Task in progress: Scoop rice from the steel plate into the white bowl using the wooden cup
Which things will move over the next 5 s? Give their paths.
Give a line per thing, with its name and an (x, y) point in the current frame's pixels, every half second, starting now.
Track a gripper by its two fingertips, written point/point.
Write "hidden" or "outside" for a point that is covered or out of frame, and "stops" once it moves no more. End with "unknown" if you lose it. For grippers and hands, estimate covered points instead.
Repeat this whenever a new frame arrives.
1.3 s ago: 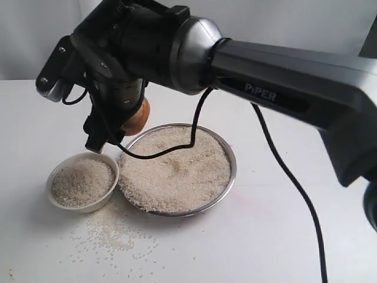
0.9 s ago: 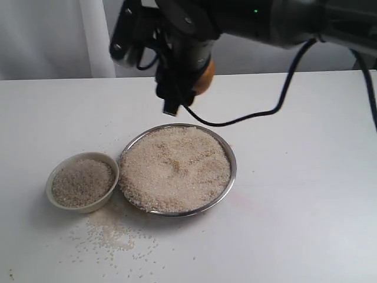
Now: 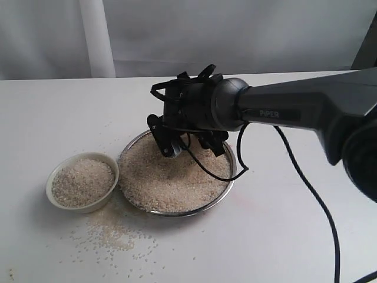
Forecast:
wooden cup: hidden hidden hidden (178, 166) (164, 158) (158, 155) (160, 154) (161, 141) (161, 129) (120, 123) hidden
robot's right gripper: (214, 131)/(199, 101) (211, 136)/(193, 108) (200, 146)/(181, 119) (184, 158)/(167, 129) (163, 165)/(151, 133) (155, 178)/(151, 143) (154, 176)/(156, 142) (159, 161)/(172, 127) (159, 154)/(168, 117) (112, 149)/(110, 109) (106, 156)/(93, 119)

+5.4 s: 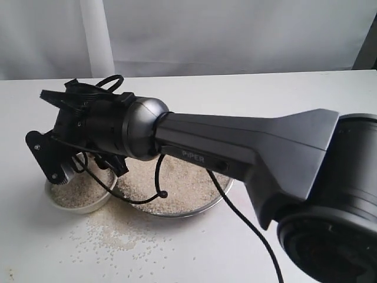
wooden cup: hidden hidden (90, 121) (90, 117) (86, 115) (77, 113) (80, 93) (87, 68) (181, 21) (291, 57) (306, 116)
robot's right gripper: (110, 148)/(90, 114) (106, 146)/(81, 114) (100, 142)/(70, 112) (100, 135)/(66, 108) (98, 131)/(61, 105) (91, 128)/(51, 103) (89, 132)/(52, 104) (70, 85)/(87, 41) (166, 39)/(199, 3) (268, 78)/(308, 57) (269, 122)/(306, 110)

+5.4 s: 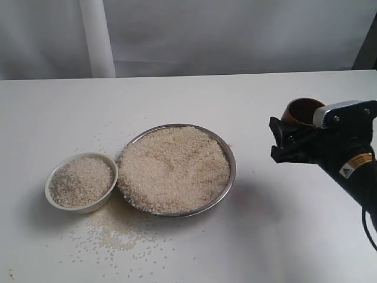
wooden cup: (304, 122) (298, 149) (297, 158) (296, 166) stops
robot's right gripper: (272, 122)/(308, 114) (270, 148)/(304, 139) (270, 165)/(304, 156) (269, 168)/(303, 159) (265, 168)/(304, 157) (264, 151)/(305, 139) (281, 110)/(314, 101) (345, 83)/(345, 83) outside outside outside

